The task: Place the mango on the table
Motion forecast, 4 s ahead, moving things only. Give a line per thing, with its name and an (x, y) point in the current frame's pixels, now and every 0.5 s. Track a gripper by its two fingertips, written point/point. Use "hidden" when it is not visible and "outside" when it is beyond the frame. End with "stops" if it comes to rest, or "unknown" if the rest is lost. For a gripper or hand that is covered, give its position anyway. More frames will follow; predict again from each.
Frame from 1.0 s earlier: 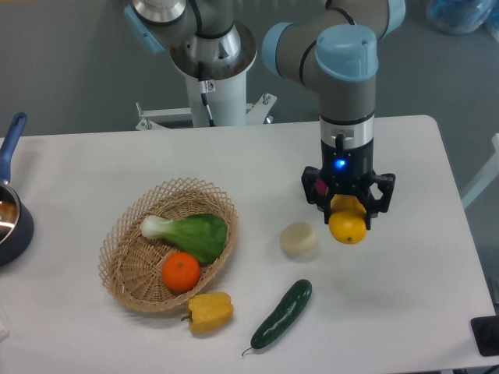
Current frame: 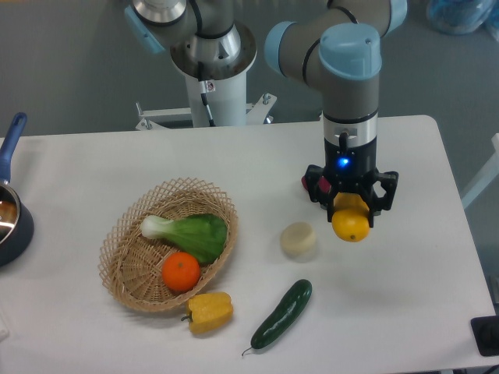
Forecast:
yellow mango: (351, 217) (349, 207) (366, 200) (386, 222) (384, 230) (381, 234) (379, 239) (378, 236) (378, 234)
gripper: (361, 225)/(343, 223) (356, 216)/(339, 212) (375, 204)/(361, 197) (394, 228)/(380, 221) (393, 237)/(378, 230) (388, 238)/(373, 232) (397, 242)/(366, 229) (417, 246)/(374, 230) (456, 198)/(406, 179)

